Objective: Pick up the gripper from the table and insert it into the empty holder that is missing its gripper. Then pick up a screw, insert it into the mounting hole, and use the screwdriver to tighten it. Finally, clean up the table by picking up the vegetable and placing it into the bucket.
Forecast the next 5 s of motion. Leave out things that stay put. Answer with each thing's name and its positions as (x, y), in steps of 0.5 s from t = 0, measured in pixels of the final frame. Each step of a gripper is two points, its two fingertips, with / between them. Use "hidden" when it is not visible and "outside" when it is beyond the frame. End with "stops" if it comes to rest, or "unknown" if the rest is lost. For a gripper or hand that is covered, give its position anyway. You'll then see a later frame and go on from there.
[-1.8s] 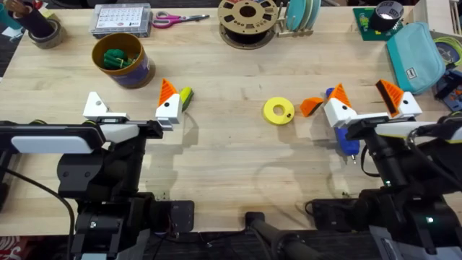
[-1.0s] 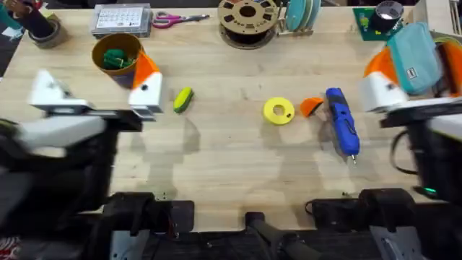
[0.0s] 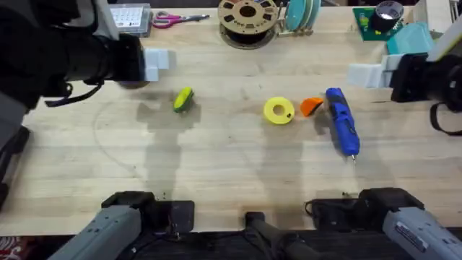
yellow-green toy vegetable: (183, 100) (183, 100) (183, 100) (182, 99) (175, 97) stops
robot's left gripper: (121, 59)/(163, 59) (143, 76)/(181, 82) (167, 91)/(197, 99) (179, 94)/(189, 97) (184, 95)/(184, 95) (173, 54)/(173, 54) (164, 43)/(164, 43) (144, 37)/(185, 49) (143, 16)/(185, 28) outside/(184, 9) outside

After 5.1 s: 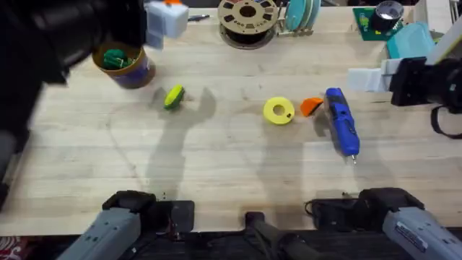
robot's left gripper: outside/(173, 4) (116, 29)/(168, 44) (139, 60)/(184, 74) (178, 76)/(215, 104) (211, 102)/(234, 141) (216, 112)/(236, 149) stops
robot's right gripper: (351, 75)/(394, 73) (351, 75)/(394, 73) (351, 75)/(395, 73) (351, 75)/(395, 73) (351, 75)/(395, 73) (351, 75)/(394, 73) (351, 75)/(395, 73) (351, 75)/(394, 73) (351, 75)/(394, 73) (351, 77)/(395, 75) (339, 86)/(381, 80)

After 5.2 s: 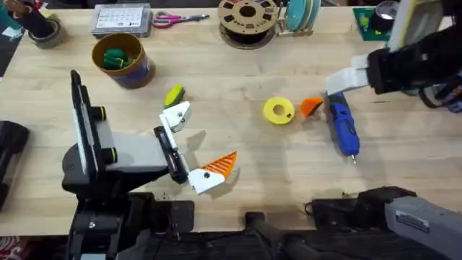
orange gripper fingertip: (311, 107) (311, 107) (311, 107) (311, 107) (310, 108) (309, 101) (302, 67) (277, 62) (260, 64) (252, 77) (238, 92)
robot's right gripper: (330, 91)/(370, 86) (312, 101)/(347, 95) (297, 106)/(329, 100) (298, 108)/(329, 102) (313, 106)/(313, 106) (315, 103)/(315, 103) (308, 59)/(308, 59) (273, 52)/(273, 52) (269, 66)/(269, 66) (265, 77)/(265, 78) (248, 94)/(248, 94)

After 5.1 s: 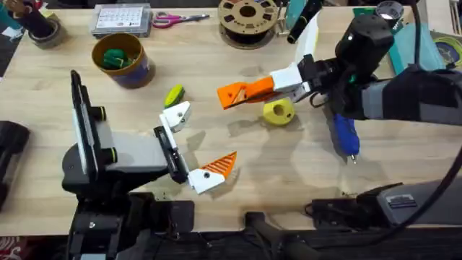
orange gripper fingertip: (235, 95) (226, 110) (217, 121) (212, 119) (205, 121) (202, 121) (202, 121) (201, 122) (200, 121) (199, 120) (197, 118)
robot's right gripper: (247, 95)/(247, 95) (236, 111)/(236, 111) (229, 120)/(229, 120) (224, 118)/(224, 118) (216, 124)/(216, 124) (215, 120)/(215, 120) (214, 120)/(214, 120) (213, 122)/(213, 122) (212, 121)/(212, 121) (211, 119)/(211, 119) (209, 117)/(209, 117)

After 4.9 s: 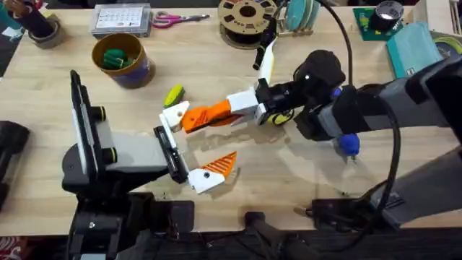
orange gripper fingertip: (198, 118) (196, 118) (193, 117) (191, 115) (188, 113) (187, 113) (189, 115) stops
robot's right gripper: (209, 117)/(209, 117) (206, 118)/(206, 118) (203, 117)/(203, 117) (200, 115)/(200, 115) (195, 110)/(195, 110) (193, 111)/(193, 111) (188, 103)/(193, 117) (191, 96)/(197, 115) (235, 59)/(236, 86) (276, 76)/(291, 88) (314, 102)/(346, 100)

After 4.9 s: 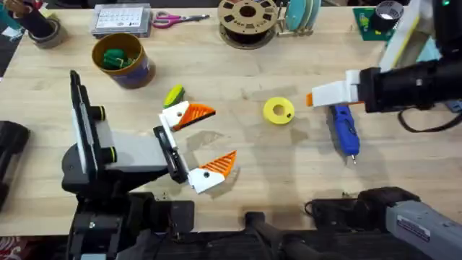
robot's right gripper: (308, 102)/(338, 102) (319, 111)/(355, 102) (315, 123)/(349, 113) (308, 120)/(341, 112) (292, 126)/(323, 117) (284, 125)/(314, 115) (280, 125)/(310, 116) (279, 118)/(308, 109) (279, 119)/(304, 110) (281, 119)/(299, 112) (280, 117)/(293, 112)

